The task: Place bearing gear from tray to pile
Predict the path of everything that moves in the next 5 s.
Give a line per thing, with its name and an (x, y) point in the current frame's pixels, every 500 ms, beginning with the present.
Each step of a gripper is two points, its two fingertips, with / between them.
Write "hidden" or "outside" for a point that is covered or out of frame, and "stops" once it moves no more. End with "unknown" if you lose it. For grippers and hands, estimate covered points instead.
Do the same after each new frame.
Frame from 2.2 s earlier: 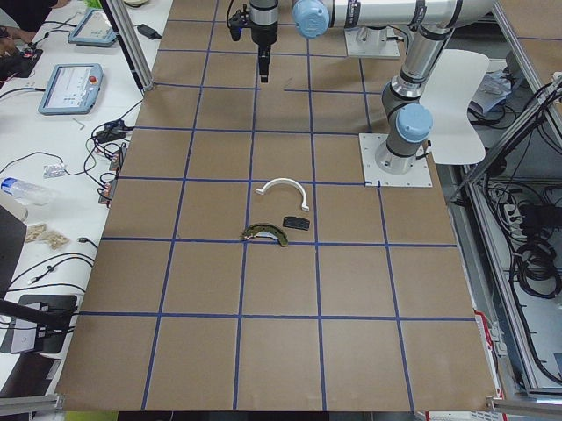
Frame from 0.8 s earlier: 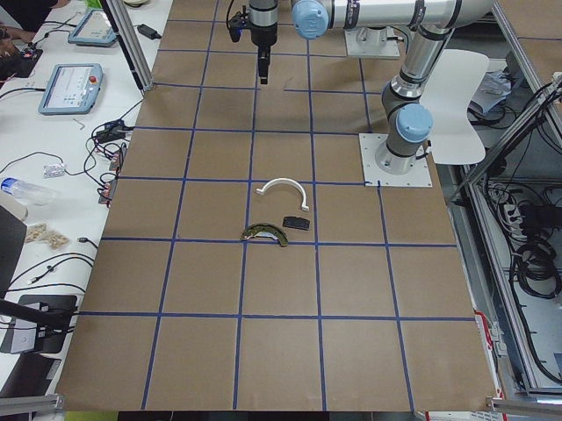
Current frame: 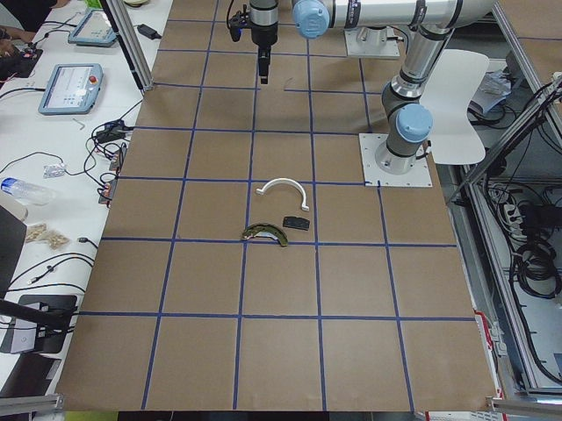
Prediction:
robot's right gripper: outside outside outside outside (260, 0)/outside (263, 47)/(263, 44) (272, 85)/(272, 82) (268, 81)/(268, 70) (256, 39)/(254, 26) (261, 4)/outside outside

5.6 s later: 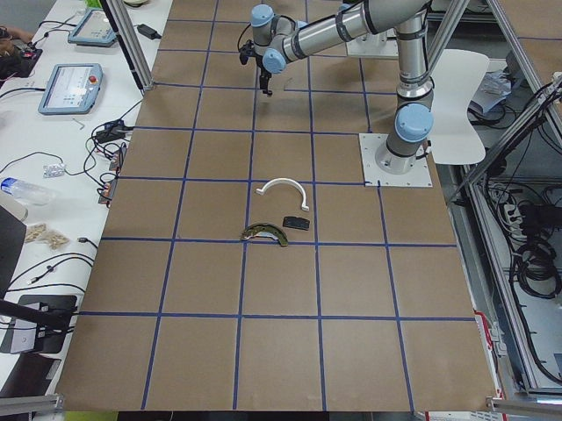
small black bearing gear: (270, 92) (270, 92) (270, 93) (266, 94) (260, 95) (253, 96) (248, 115) (245, 158) (249, 185) (261, 197) (267, 202)
small black bearing gear: hidden hidden hidden hidden hidden hidden hidden hidden (265, 65) (267, 91) (268, 98)
robot's left gripper: (266, 94)/(270, 79) (268, 97)/(272, 83) (270, 98)/(273, 86) (270, 99)/(273, 88) (270, 96)/(272, 92) (262, 97)/(263, 93) (244, 110)/(244, 106) (240, 155)/(240, 149) (251, 196)/(251, 190) (263, 202)/(263, 196) (271, 200)/(271, 195)
robot's right gripper: outside outside outside outside outside outside outside (266, 27)/(265, 26) (266, 76)/(266, 74) (269, 96)/(269, 94) (260, 79)/(260, 67)

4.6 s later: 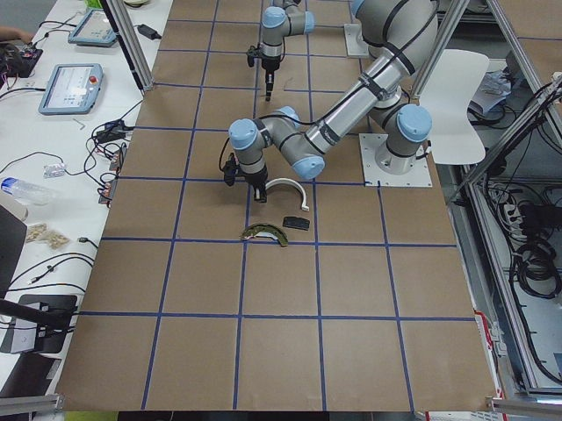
small black bearing gear: (263, 199) (268, 202) (273, 205) stops
robot's left gripper: (264, 202)/(265, 196) (273, 201)/(273, 195) (276, 206)/(276, 201) (273, 210)/(272, 195) (243, 191)/(244, 171) (229, 140)/(229, 122) (238, 102)/(241, 87) (251, 95)/(254, 80) (260, 108)/(263, 93) (264, 108)/(267, 92) (267, 107)/(270, 94)
robot's right gripper: (269, 96)/(269, 93) (259, 70)/(258, 57) (266, 16)/(265, 2) outside outside outside stops

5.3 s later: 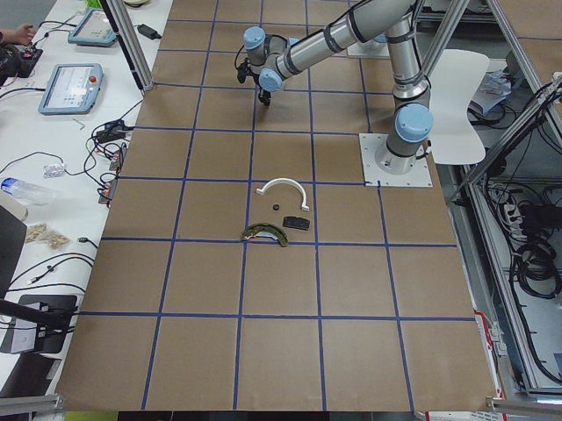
small black bearing gear: (267, 102) (257, 111) (247, 121) (241, 143) (242, 171) (248, 184) (255, 198) (260, 208) (264, 209) (267, 211) (271, 212)
robot's left gripper: (268, 107)/(270, 96) (266, 103)/(266, 99) (252, 115)/(252, 111) (240, 147)/(240, 142) (246, 183)/(247, 177) (254, 203)/(256, 197) (259, 207)/(261, 201) (262, 209)/(264, 204) (267, 212)/(269, 206) (270, 214)/(272, 208) (276, 214)/(278, 209)

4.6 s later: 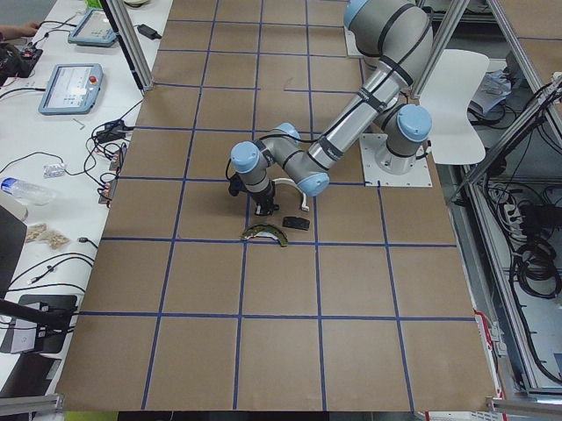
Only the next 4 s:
robot's left gripper: (270, 213)/(272, 208) (276, 215)/(278, 210) (277, 217)/(279, 211) (274, 220)/(279, 204) (262, 215)/(270, 194) (242, 167)/(245, 145) (240, 109)/(241, 88) (254, 83)/(255, 64) (268, 75)/(268, 58)

